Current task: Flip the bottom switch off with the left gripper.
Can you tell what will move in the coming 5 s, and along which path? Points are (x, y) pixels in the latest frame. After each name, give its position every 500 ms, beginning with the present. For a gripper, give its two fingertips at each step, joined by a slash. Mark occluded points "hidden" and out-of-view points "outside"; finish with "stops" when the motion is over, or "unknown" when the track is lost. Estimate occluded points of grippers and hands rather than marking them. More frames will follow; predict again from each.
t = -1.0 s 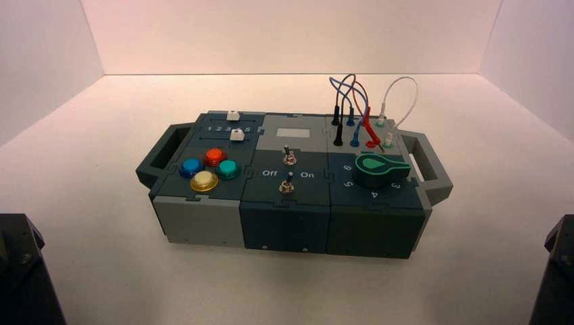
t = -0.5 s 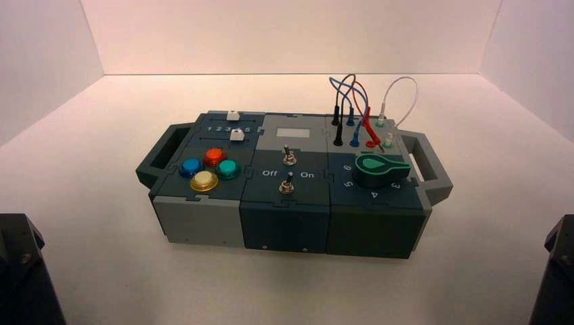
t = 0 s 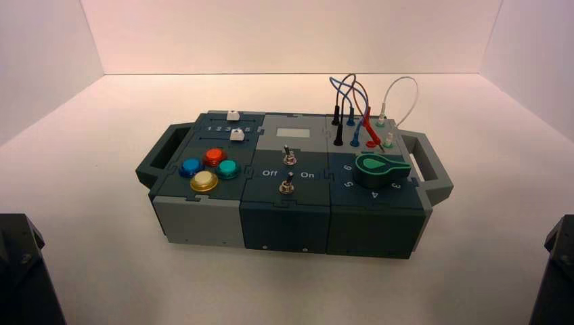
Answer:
left gripper: outside outside (172, 7)/(178, 4) (188, 22)/(193, 19) (213, 46)/(219, 43) (236, 69)/(241, 66) (248, 90)/(254, 86) (293, 114)/(299, 112) (301, 139)/(306, 138) (309, 164)/(313, 163) (308, 175)/(313, 175)
right gripper: outside (487, 9)/(491, 13) (472, 41)/(478, 46) (456, 75)/(462, 79) (438, 110)/(444, 113) (421, 139)/(426, 142) (413, 154)/(417, 155) (414, 164)/(419, 165) stops

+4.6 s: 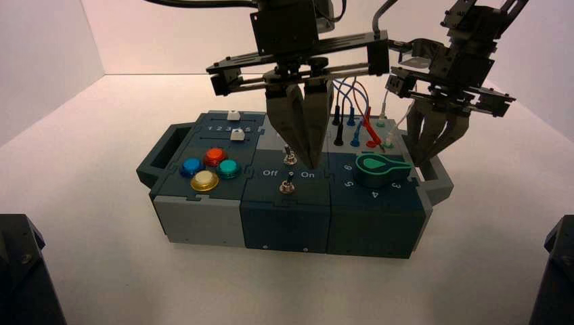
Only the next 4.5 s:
left gripper: (310, 169)/(315, 168) (308, 177)/(312, 176) (304, 183)/(309, 183) (301, 186)/(305, 186) (299, 187)/(304, 187) (299, 188)/(304, 188) (297, 190)/(302, 190) (294, 186)/(298, 186) (289, 182)/(294, 182) (285, 179)/(290, 179)

